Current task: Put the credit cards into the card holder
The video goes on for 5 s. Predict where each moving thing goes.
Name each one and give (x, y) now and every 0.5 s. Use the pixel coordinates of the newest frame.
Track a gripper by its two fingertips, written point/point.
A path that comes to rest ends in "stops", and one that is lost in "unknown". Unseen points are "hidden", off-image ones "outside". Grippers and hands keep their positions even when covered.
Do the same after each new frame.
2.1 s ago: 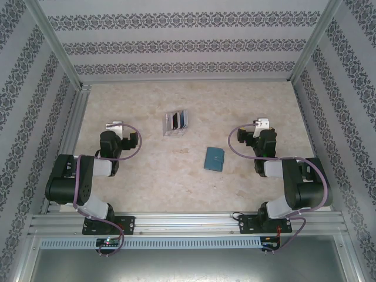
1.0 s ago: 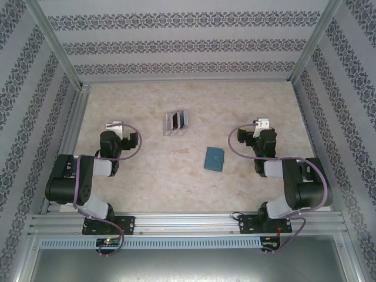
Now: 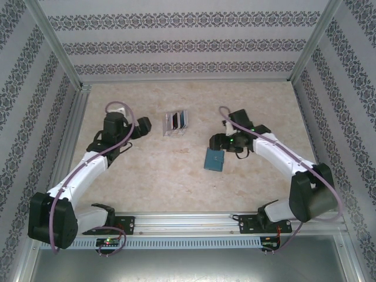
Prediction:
teal card holder wallet: (214, 159) (214, 159) (214, 158) (214, 155) (211, 159) (210, 160) (208, 158) (205, 156) stops
robot's left gripper: (128, 127)/(147, 121) (157, 143)/(175, 143) (158, 143)/(176, 143) (161, 142)/(179, 142) (168, 144)/(185, 143) stops
robot's right gripper: (212, 146)/(226, 147) (214, 161)/(223, 159) (216, 159)/(217, 158) (212, 148)/(212, 148) (209, 148)/(210, 147) (210, 163)/(216, 161) (213, 158)/(213, 158) (210, 154)/(217, 151) (203, 153)/(210, 150) (204, 153)/(205, 153) (204, 143)/(204, 143)

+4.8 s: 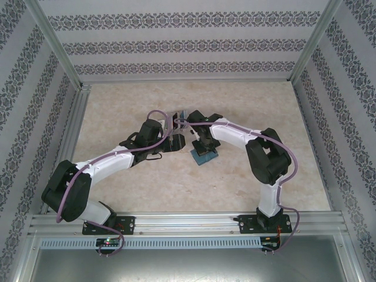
teal card holder wallet: (204, 155) (204, 153) (213, 156) (217, 158) (219, 158) (221, 155) (218, 155) (214, 156) (210, 158) (205, 157) (202, 156)
robot's left gripper: (167, 143)/(183, 141) (169, 144)/(184, 142) (177, 149)/(190, 146) (191, 147)/(200, 145) (203, 153)/(209, 150) (210, 145)/(210, 145) (207, 141)/(208, 141) (199, 145)/(199, 145) (199, 145)/(199, 145) (198, 144)/(198, 144) (193, 144)/(193, 144)
robot's right gripper: (205, 152)/(205, 152) (205, 136)/(205, 136) (231, 151)/(231, 151) (240, 151)/(241, 151) (239, 147)/(239, 147) (238, 147)/(238, 148) (234, 147)/(236, 148) (230, 139)/(238, 142) (209, 143)/(218, 146) (197, 153)/(205, 156) (207, 152)/(215, 155)

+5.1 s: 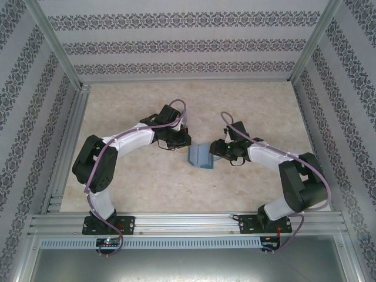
teal card holder wallet: (201, 156) (199, 161) (195, 165) (193, 167) (193, 167) (192, 166) stops
robot's left gripper: (191, 145)/(191, 145) (188, 148)/(188, 148) (178, 162)/(178, 162) (177, 162)/(177, 162) (177, 162)/(177, 162) (176, 161)/(176, 160) (166, 162)/(175, 158) (159, 146)/(167, 142) (158, 128)/(165, 123) (163, 126)/(170, 122) (165, 128)/(172, 124)
robot's right gripper: (212, 151)/(219, 154) (200, 149)/(208, 151) (201, 157)/(209, 159) (194, 163)/(203, 165) (181, 160)/(189, 162) (192, 162)/(201, 163) (198, 164)/(207, 164) (192, 151)/(202, 151) (187, 119)/(196, 121) (178, 114)/(187, 116) (175, 115)/(185, 117)

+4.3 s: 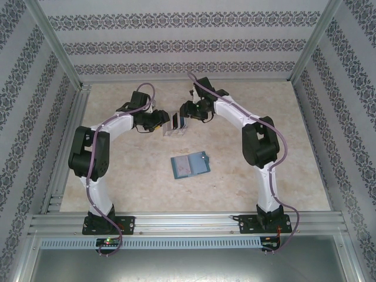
white credit card with black stripe: (185, 119) (185, 119) (184, 119) (184, 120) (184, 120) (185, 119) (187, 118) (193, 122) (199, 126) (203, 151) (196, 162)
robot's left gripper: (161, 125)/(169, 121) (164, 128)/(171, 123) (166, 129)/(172, 124) (166, 129)/(172, 124) (166, 129)/(172, 124) (166, 129)/(172, 124) (163, 129)/(171, 124) (149, 125)/(158, 121) (144, 148)/(152, 144) (152, 160)/(159, 157) (165, 161)/(172, 159)
robot's right gripper: (182, 115)/(191, 117) (175, 115)/(184, 117) (176, 116)/(185, 117) (176, 113)/(185, 115) (183, 115)/(185, 116) (188, 113)/(188, 113) (192, 111)/(192, 111) (197, 116)/(197, 116) (201, 123)/(201, 123) (204, 147)/(204, 147) (197, 158)/(197, 158)

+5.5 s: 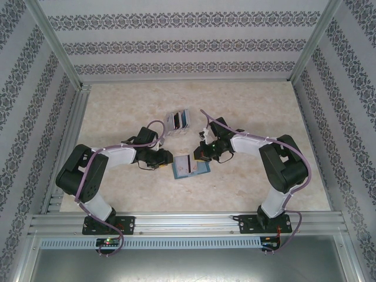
robot's left gripper: (168, 164)/(173, 162) (168, 164)/(173, 162) (169, 164)/(173, 162) (169, 164)/(172, 163) (170, 164)/(172, 163) (171, 163)/(172, 163) (171, 163)/(172, 163) (172, 163)/(172, 163) (175, 163)/(175, 163) stops

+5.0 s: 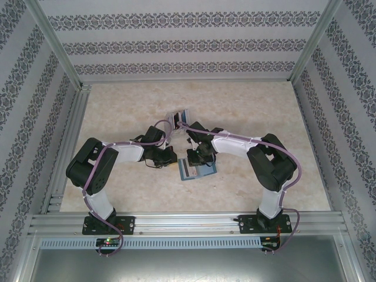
white credit card with black stripe: (189, 167) (192, 168) (192, 167) (195, 167) (202, 166) stops
robot's left gripper: (177, 163)/(178, 162) (178, 157)/(179, 157) (185, 152)/(187, 151) (179, 169)/(181, 168) (192, 175)/(195, 174) (187, 158)/(192, 157) (167, 150)/(172, 148) (160, 144)/(166, 142) (165, 127)/(170, 124) (158, 106)/(164, 102) (153, 97)/(158, 93)
robot's right gripper: (192, 165)/(193, 165) (195, 163)/(197, 163) (205, 183)/(207, 183) (205, 154)/(207, 155) (198, 151)/(201, 151) (210, 151)/(213, 152) (184, 150)/(188, 150) (186, 144)/(189, 144) (192, 129)/(196, 130) (202, 106)/(206, 107) (192, 97)/(198, 99)

